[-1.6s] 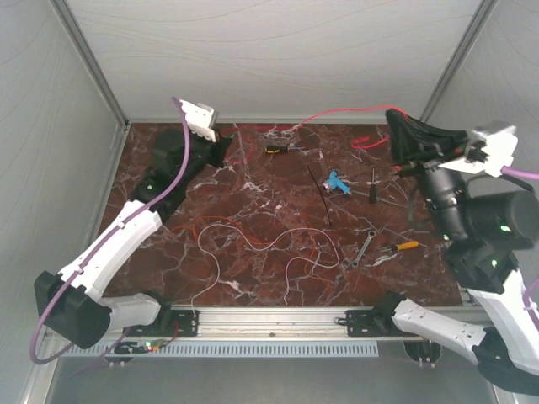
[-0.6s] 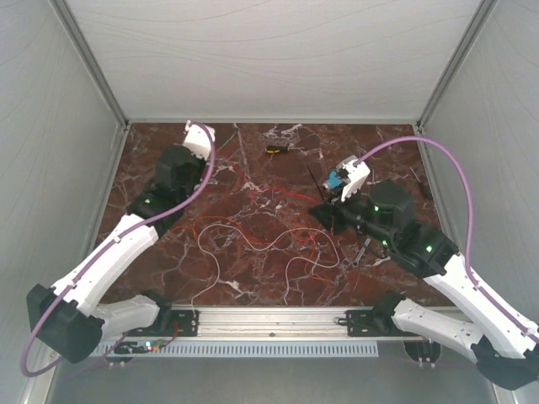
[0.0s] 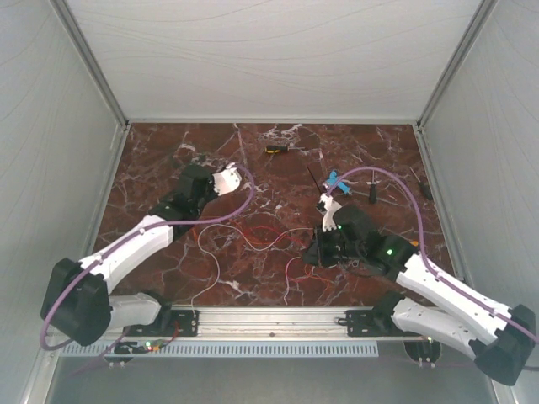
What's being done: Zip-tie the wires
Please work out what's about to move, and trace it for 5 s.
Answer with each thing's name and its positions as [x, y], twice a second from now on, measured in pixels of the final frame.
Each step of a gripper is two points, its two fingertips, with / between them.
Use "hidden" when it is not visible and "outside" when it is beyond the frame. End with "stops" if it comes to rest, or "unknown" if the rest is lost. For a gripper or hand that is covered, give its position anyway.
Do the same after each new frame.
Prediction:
robot's left gripper: [196, 182]/[196, 183] [200, 197]/[200, 197] [208, 207]/[208, 208] [209, 217]/[211, 219] [207, 216]/[214, 227] [205, 208]/[220, 229] [202, 189]/[222, 211] [179, 159]/[211, 169] [166, 149]/[192, 142] [163, 145]/[182, 143] [162, 153]/[177, 150]
robot's right gripper: [301, 259]/[302, 259] [306, 257]/[307, 257] [314, 248]/[315, 247] [314, 256]/[315, 256] [310, 258]/[311, 258] [305, 259]/[310, 258] [305, 254]/[312, 253] [305, 231]/[333, 228] [310, 228]/[337, 226] [307, 230]/[334, 228] [301, 235]/[328, 232]

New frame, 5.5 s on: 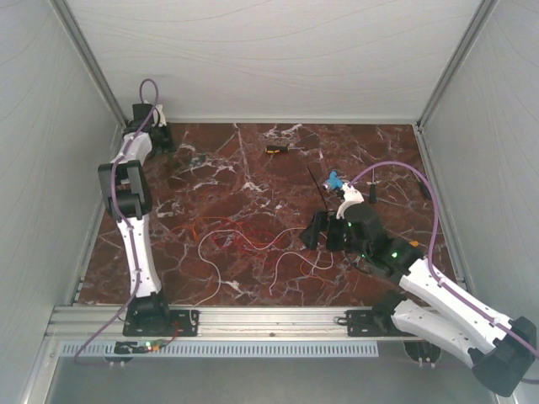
green wire: [185, 160] [185, 160] [188, 158] [206, 156] [217, 169] [224, 174] [225, 172] [231, 157] [244, 112] [261, 145] [273, 174]
robot's left gripper: [170, 152]/[177, 151] [174, 152]/[176, 152] [172, 151]/[181, 151] [193, 155]/[193, 155] [207, 179]/[220, 179] [207, 170]/[217, 171] [213, 169]/[217, 169] [216, 156]/[216, 156] [223, 96]/[223, 96] [241, 137]/[241, 138] [258, 156]/[258, 156]
robot's right gripper: [301, 235]/[327, 233] [300, 236]/[326, 234] [300, 236]/[326, 234] [304, 236]/[329, 234] [307, 241]/[331, 239] [307, 242]/[332, 241] [306, 244]/[331, 243] [306, 244]/[331, 243] [306, 225]/[331, 220] [299, 211]/[319, 193] [286, 191]/[299, 177]

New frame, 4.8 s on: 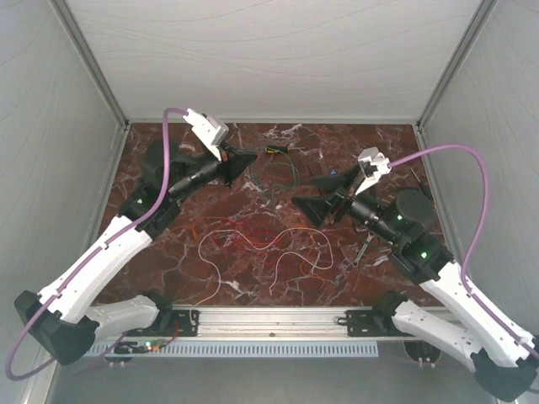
green wire: [275, 173] [270, 175] [272, 176] [278, 172] [280, 165] [284, 153] [270, 161] [269, 164] [290, 159] [346, 168] [341, 127]
robot's left gripper: [256, 153]/[256, 153] [257, 156]/[258, 157] [258, 159]/[258, 159] [256, 157]/[258, 159] [244, 147]/[256, 157] [221, 142]/[248, 162] [229, 143]/[254, 162] [222, 143]/[230, 145] [222, 144]/[233, 147] [238, 149]/[261, 163] [268, 179]/[280, 199]
robot's right gripper: [293, 197]/[310, 179] [284, 188]/[291, 180] [284, 180]/[290, 176] [286, 174]/[287, 173] [294, 151]/[295, 149] [297, 142]/[299, 141] [270, 157]/[271, 156] [274, 171]/[275, 170] [311, 159]/[312, 157] [355, 138]/[356, 136] [363, 106]/[364, 104]

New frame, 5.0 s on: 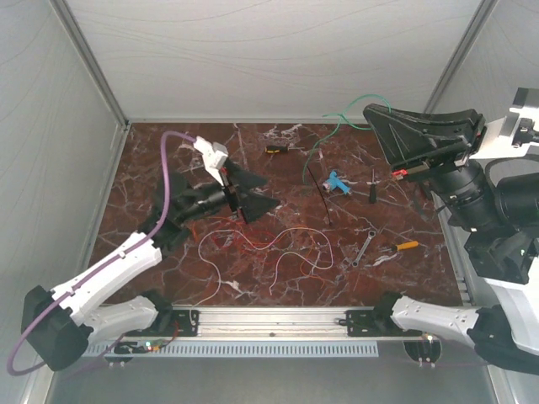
green wire: [341, 125] [305, 115] [308, 110] [320, 105] [311, 129] [292, 165] [274, 205] [268, 219] [267, 229] [266, 235] [265, 237]
robot's left gripper: [269, 180]/[280, 200] [285, 195]/[303, 207] [293, 192]/[314, 208] [308, 205]/[309, 205] [276, 193]/[276, 194] [218, 174]/[218, 175] [197, 179]/[197, 180] [195, 184]/[195, 184] [202, 191]/[202, 191] [205, 200]/[205, 200] [199, 200]/[214, 213]
robot's right gripper: [362, 105]/[364, 104] [312, 92]/[314, 91] [331, 87]/[332, 85] [340, 82]/[342, 80] [361, 99]/[362, 98] [309, 168]/[310, 167] [298, 212]/[299, 212] [302, 228]/[303, 227] [302, 243]/[303, 243] [304, 257]/[305, 257] [302, 259]/[307, 258]

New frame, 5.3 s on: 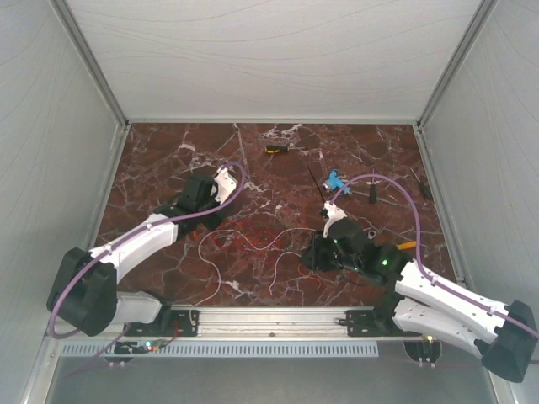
black zip tie: [321, 194] [321, 194] [321, 194] [321, 194] [321, 194] [321, 194] [322, 194] [318, 189] [300, 164] [288, 158] [266, 162]
robot's left gripper: [196, 200]/[216, 217] [198, 197]/[223, 212] [195, 188]/[223, 197] [179, 167]/[211, 171] [178, 167]/[210, 171] [179, 168]/[211, 172] [180, 168]/[212, 172] [180, 168]/[212, 173] [185, 167]/[216, 172] [211, 171]/[234, 188] [224, 181]/[244, 210]
robot's right gripper: [301, 260]/[308, 259] [302, 259]/[309, 258] [297, 248]/[307, 245] [309, 202]/[324, 203] [322, 206]/[334, 208] [324, 216]/[330, 216] [326, 211]/[328, 211] [319, 211]/[321, 211] [299, 185]/[300, 185] [281, 177]/[282, 178] [259, 175]/[259, 177]

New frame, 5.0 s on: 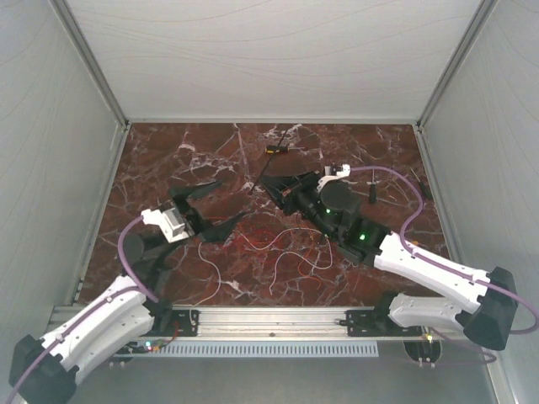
black zip tie: [268, 162] [252, 161] [246, 161] [245, 161] [244, 161] [246, 162] [241, 177] [239, 210] [248, 232] [255, 235] [259, 235]
robot's left gripper: [224, 181]/[244, 209] [229, 189]/[245, 206] [219, 185]/[233, 195] [228, 189]/[236, 197] [225, 188]/[234, 196] [228, 186]/[230, 187] [217, 195]/[218, 197] [217, 215]/[218, 218] [227, 237]/[228, 239] [227, 238]/[228, 240] [220, 221]/[232, 257]
robot's right gripper: [260, 176]/[260, 177] [237, 180]/[237, 181] [236, 178]/[236, 179] [234, 179]/[234, 180] [234, 180]/[234, 181] [233, 180]/[233, 181] [281, 198]/[301, 189] [270, 248]/[282, 208] [255, 250]/[259, 219] [249, 235]/[249, 231] [249, 236]/[249, 235]

